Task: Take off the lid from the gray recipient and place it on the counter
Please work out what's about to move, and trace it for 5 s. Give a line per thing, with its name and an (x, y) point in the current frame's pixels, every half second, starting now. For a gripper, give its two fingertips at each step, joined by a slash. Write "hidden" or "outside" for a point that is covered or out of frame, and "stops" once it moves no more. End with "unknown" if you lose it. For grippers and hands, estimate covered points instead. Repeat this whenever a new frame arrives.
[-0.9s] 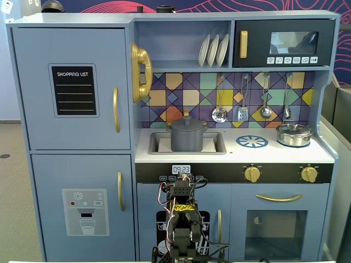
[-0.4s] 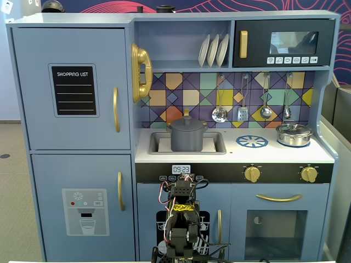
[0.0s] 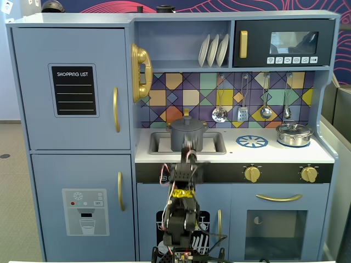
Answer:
gray pot lid: (187, 124) (187, 124) (187, 124) (187, 124) (187, 123) (188, 120) (207, 117) (235, 128) (246, 142) (248, 147) (248, 149)
black robot gripper: (185, 144)/(195, 142) (180, 122)/(197, 122) (181, 119)/(197, 119) (182, 118)/(195, 118) (184, 118)/(191, 118) (184, 115)/(191, 115) (203, 112)/(210, 113) (232, 123)/(239, 124) (244, 136)/(250, 138) (245, 141)/(252, 143) (245, 143)/(254, 145)

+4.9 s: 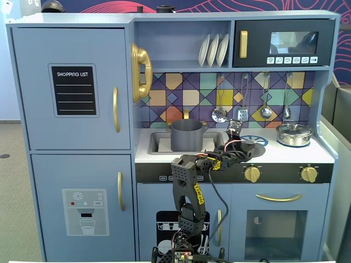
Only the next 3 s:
black robot gripper: (246, 143)/(253, 145) (244, 143)/(258, 146) (234, 124)/(248, 127) (199, 157)/(209, 158) (179, 177)/(185, 177) (180, 179)/(186, 179) (182, 181)/(186, 181)

